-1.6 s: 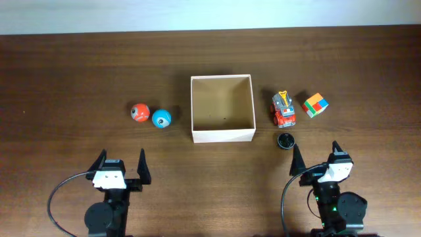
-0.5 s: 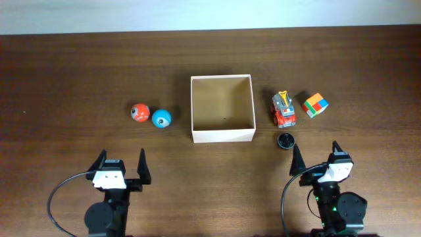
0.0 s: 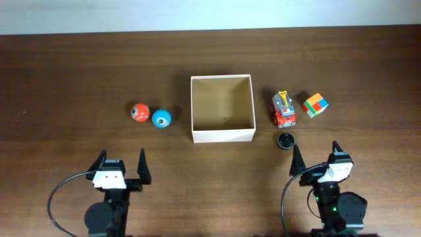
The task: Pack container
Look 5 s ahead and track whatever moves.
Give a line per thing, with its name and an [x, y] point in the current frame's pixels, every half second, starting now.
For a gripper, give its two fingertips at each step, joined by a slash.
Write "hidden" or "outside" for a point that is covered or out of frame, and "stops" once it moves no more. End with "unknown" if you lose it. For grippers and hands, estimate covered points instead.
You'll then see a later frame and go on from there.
robot's right gripper: [296, 145]/[330, 143] [296, 145]/[330, 143] [296, 145]/[330, 143] [296, 145]/[330, 143] [296, 145]/[330, 143] [296, 145]/[330, 143] [288, 145]/[322, 135] [290, 122]/[325, 114] [290, 90]/[322, 89] [282, 100]/[311, 98] [273, 104]/[302, 98]

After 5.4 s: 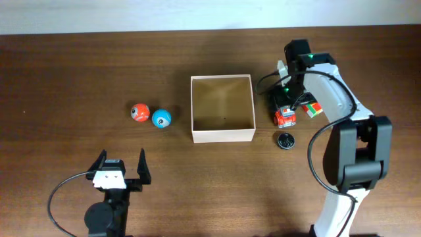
red and gray toy truck: [284, 109] [284, 109] [284, 106] [269, 98] [243, 86] [227, 87] [217, 98] [207, 103] stops
robot's right gripper: [272, 109]/[299, 104] [272, 110]/[292, 105] [276, 109]/[289, 106] [282, 83]/[292, 82] [236, 76]/[247, 74] [224, 83]/[235, 81] [225, 93]/[240, 91] [228, 92]/[255, 89] [286, 72]/[318, 77] [311, 69]/[336, 88] [306, 92]/[326, 113]

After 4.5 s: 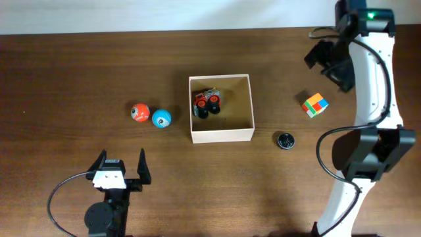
robot's right gripper: [311, 69]/[336, 88] [306, 92]/[326, 113] [308, 99]/[330, 118] [307, 96]/[327, 118] [311, 89]/[329, 111] [310, 90]/[328, 111] [307, 97]/[326, 118] [309, 101]/[323, 115] [311, 103]/[321, 114] [297, 76]/[311, 85] [317, 83]/[334, 94]

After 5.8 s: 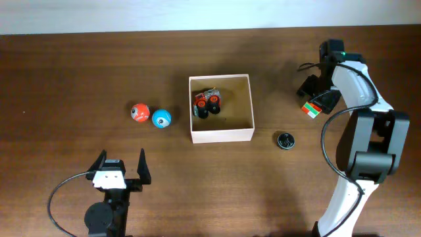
multicolored puzzle cube: [314, 106] [308, 92] [301, 78] [257, 81] [238, 98] [239, 111] stops
robot's right gripper: [303, 99]/[320, 111] [308, 102]/[316, 108] [293, 74]/[303, 79] [235, 83]/[247, 84] [229, 86]/[246, 86] [238, 92]/[270, 92] [280, 96]/[313, 102] [282, 116]/[311, 127] [278, 114]/[307, 129] [279, 127]/[306, 143] [276, 130]/[304, 142]

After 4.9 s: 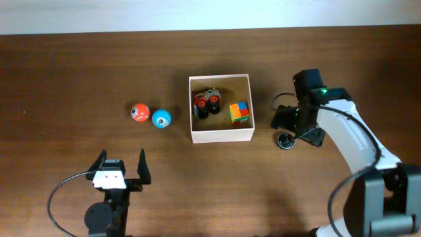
small round black toy: [285, 141] [285, 141] [285, 141] [285, 141] [286, 141] [288, 137] [291, 120] hidden [229, 107] [218, 120] [219, 125]
robot's right gripper: [277, 127]/[305, 140] [275, 135]/[303, 145] [274, 137]/[302, 146] [273, 139]/[301, 148] [276, 139]/[299, 147] [281, 140]/[294, 144] [283, 130]/[295, 134] [253, 83]/[267, 85] [224, 101]/[239, 101] [222, 103]/[243, 103] [231, 88]/[258, 86]

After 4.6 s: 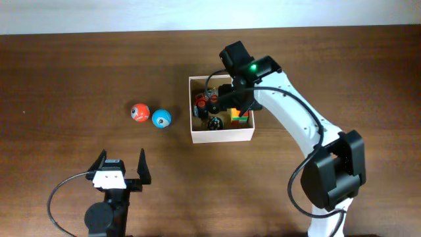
robot's left gripper: [107, 149]/[142, 149] [107, 149]/[142, 149] [107, 149]/[142, 149] [107, 149]/[142, 149] [106, 149]/[142, 149] [106, 149]/[142, 149] [106, 149]/[142, 149] [106, 149]/[142, 149] [104, 140]/[142, 144] [111, 73]/[150, 87] [139, 82]/[167, 84]
robot's right gripper: [224, 105]/[247, 105] [233, 86]/[261, 84] [304, 77]/[349, 81] [331, 74]/[370, 83] [311, 91]/[344, 98] [308, 100]/[340, 107] stops

